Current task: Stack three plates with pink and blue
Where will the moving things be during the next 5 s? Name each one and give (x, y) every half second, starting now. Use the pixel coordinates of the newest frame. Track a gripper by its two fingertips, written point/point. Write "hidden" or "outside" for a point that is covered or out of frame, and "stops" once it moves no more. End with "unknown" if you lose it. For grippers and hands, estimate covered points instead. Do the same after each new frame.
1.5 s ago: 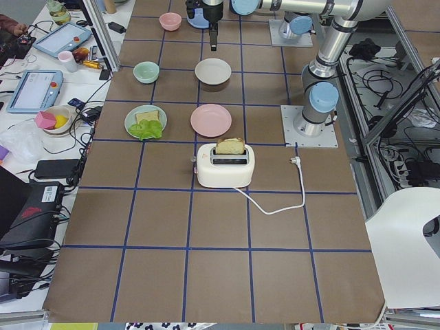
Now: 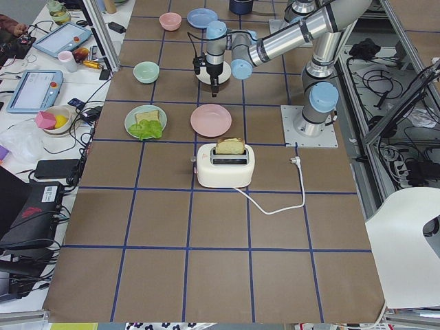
pink plate: (211, 120) (211, 120) (211, 120) (211, 120) (210, 120) (208, 120) (204, 118) (199, 105) (194, 88) (196, 79) (200, 73)
robot's left gripper: (215, 97)/(213, 90) (211, 105)/(210, 99) (207, 108)/(207, 103) (207, 109)/(207, 105) (207, 109)/(207, 106) (207, 107)/(207, 107) (206, 104)/(206, 104) (203, 92)/(203, 92) (199, 76)/(199, 76) (198, 65)/(198, 65) (200, 58)/(200, 58)

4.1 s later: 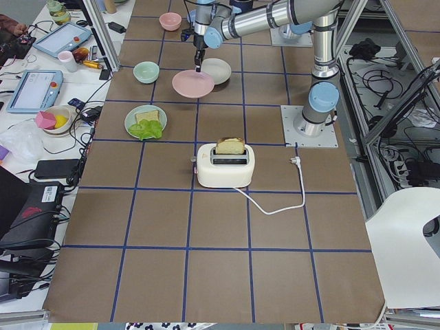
pink plate: (193, 84) (197, 77) (201, 71) (205, 66) (212, 65) stops
robot's left gripper: (198, 73)/(199, 72) (198, 63)/(198, 63) (201, 57)/(201, 57) (205, 56)/(205, 55) (209, 55)/(209, 55) stops

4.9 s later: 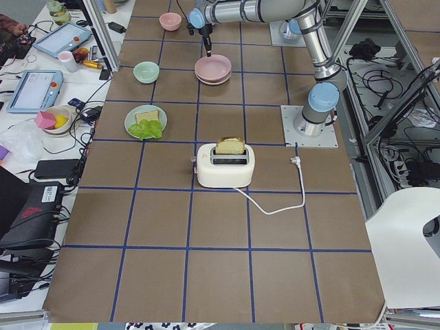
robot's left gripper: (209, 57)/(209, 57) (210, 57)/(208, 54) (211, 51)/(208, 45) (205, 45)/(203, 39) (200, 43)/(198, 35) (198, 41)/(197, 33) (196, 40)/(196, 31) (198, 38)/(198, 28) (201, 37)/(202, 25) (202, 33)/(204, 19) (204, 36)/(206, 23)
robot's right gripper: outside outside outside outside outside (197, 3)/outside (199, 9)/(197, 6) (201, 11)/(199, 9) (201, 10)/(201, 9) (202, 4)/(202, 4) (201, 4)/(201, 3)

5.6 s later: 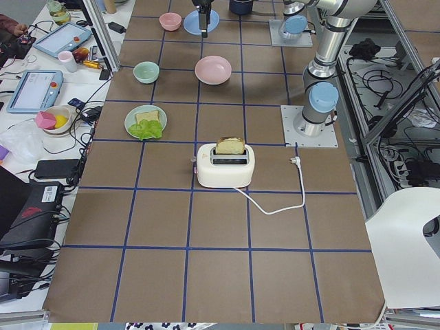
blue plate: (201, 22) (202, 37) (203, 50) (207, 57) (211, 63) (213, 68) stops
robot's left gripper: (205, 38)/(208, 26) (212, 39)/(214, 26) (215, 44)/(216, 31) stops
robot's right gripper: (201, 12)/(201, 12) (202, 25)/(202, 25) (205, 40)/(205, 40) (211, 48)/(211, 47) (212, 51)/(212, 50) (210, 53)/(209, 48) (201, 37)/(199, 28) (191, 7)/outside outside outside outside

